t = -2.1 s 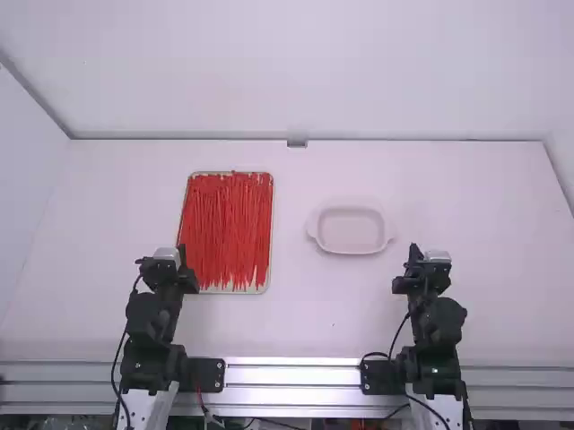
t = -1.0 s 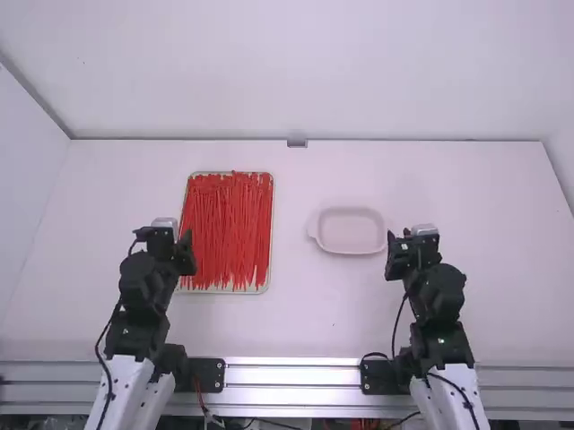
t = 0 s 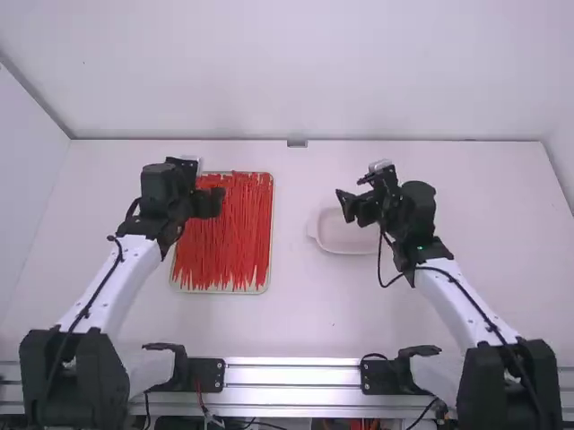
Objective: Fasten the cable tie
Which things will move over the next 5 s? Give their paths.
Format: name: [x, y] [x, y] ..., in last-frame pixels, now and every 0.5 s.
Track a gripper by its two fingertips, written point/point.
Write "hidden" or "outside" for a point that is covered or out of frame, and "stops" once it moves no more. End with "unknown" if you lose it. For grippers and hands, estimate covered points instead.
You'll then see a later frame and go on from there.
robot's left gripper: [192, 189]/[224, 191] [197, 184]/[231, 186] [198, 185]/[232, 187] [198, 192]/[232, 194] [193, 188]/[227, 187] [201, 175]/[234, 172] [217, 171]/[242, 169] [222, 173]/[242, 171] [228, 181]/[253, 180] [222, 168]/[250, 167] [225, 170]/[251, 169]
robot's right gripper: [336, 191]/[366, 177] [320, 194]/[348, 175] [323, 201]/[352, 186] [326, 208]/[355, 195] stops

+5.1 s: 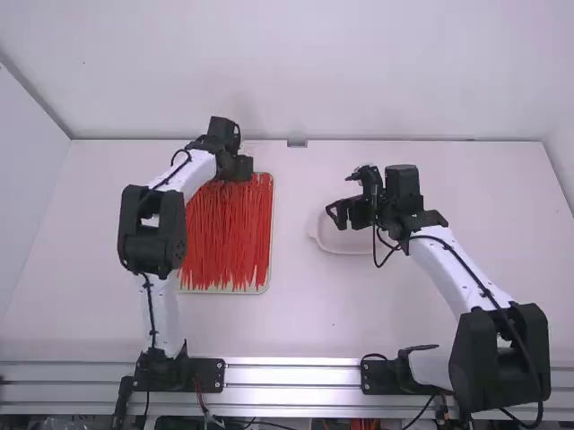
robot's left gripper: [226, 173]/[250, 172] [229, 175]/[248, 174] [231, 179]/[247, 178] stops

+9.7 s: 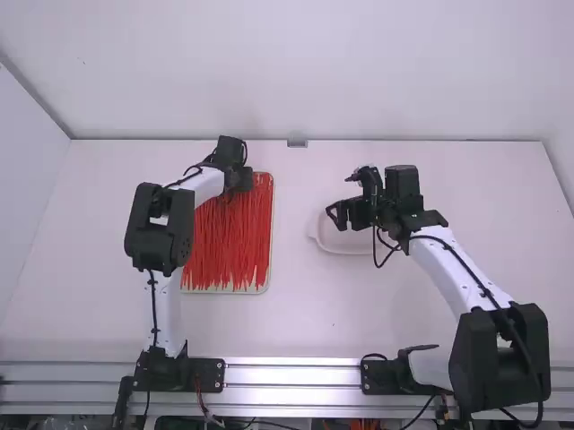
red cable tie: [231, 223] [231, 223] [230, 217] [227, 202] [223, 187] [223, 180] [227, 187] [231, 193] [240, 195] [252, 193] [264, 190]
robot's left gripper: [241, 180]/[245, 180] [242, 180]/[245, 180] [243, 180]/[244, 180] [234, 167]/[236, 167] [225, 145]/[227, 145] [208, 121]/[210, 120] [196, 138]/[198, 138] [217, 149]/[219, 149] [233, 133]/[235, 133] [236, 129]/[238, 129] [256, 129]/[258, 130]
robot's right gripper: [327, 210]/[357, 199] [327, 210]/[357, 199] [327, 210]/[357, 199] [327, 210]/[357, 199] [327, 210]/[357, 199] [325, 204]/[355, 193] [304, 200]/[329, 181] [264, 208]/[284, 177] [243, 211]/[261, 172] [244, 180]/[268, 148] [246, 169]/[258, 156]

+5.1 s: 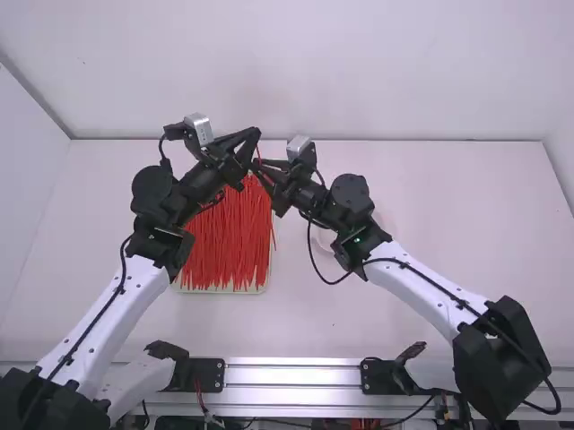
red cable tie: [266, 190] [279, 185] [312, 178] [308, 179] [295, 181] [285, 182] [286, 179] [278, 181] [267, 188] [266, 201] [265, 216]
robot's left gripper: [256, 130]/[257, 131] [246, 134]/[272, 146] [227, 115]/[254, 146] [263, 117]/[270, 161] [274, 132]/[274, 160] [280, 140]/[280, 150] [278, 140]/[278, 140] [274, 138]/[274, 138] [259, 138]/[259, 138] [260, 147]/[260, 147] [261, 164]/[261, 164]
robot's right gripper: [253, 163]/[253, 163] [262, 161]/[262, 161] [301, 157]/[301, 157] [289, 162]/[289, 162] [273, 163]/[273, 163] [269, 163]/[269, 163] [271, 160]/[271, 160] [269, 177]/[287, 140] [286, 174]/[308, 146] [294, 186]/[315, 155] [289, 215]/[295, 170]

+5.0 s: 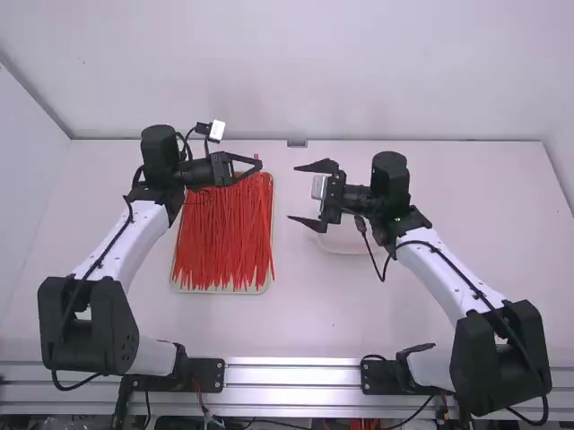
robot's right gripper: [289, 215]/[295, 170] [291, 223]/[287, 184] [288, 241]/[284, 213] [271, 258]/[266, 239] [270, 259]/[267, 248] [270, 259]/[268, 251] [269, 256]/[269, 256] [269, 256]/[269, 256] [269, 256]/[269, 256] [269, 256]/[269, 256] [267, 250]/[267, 250]

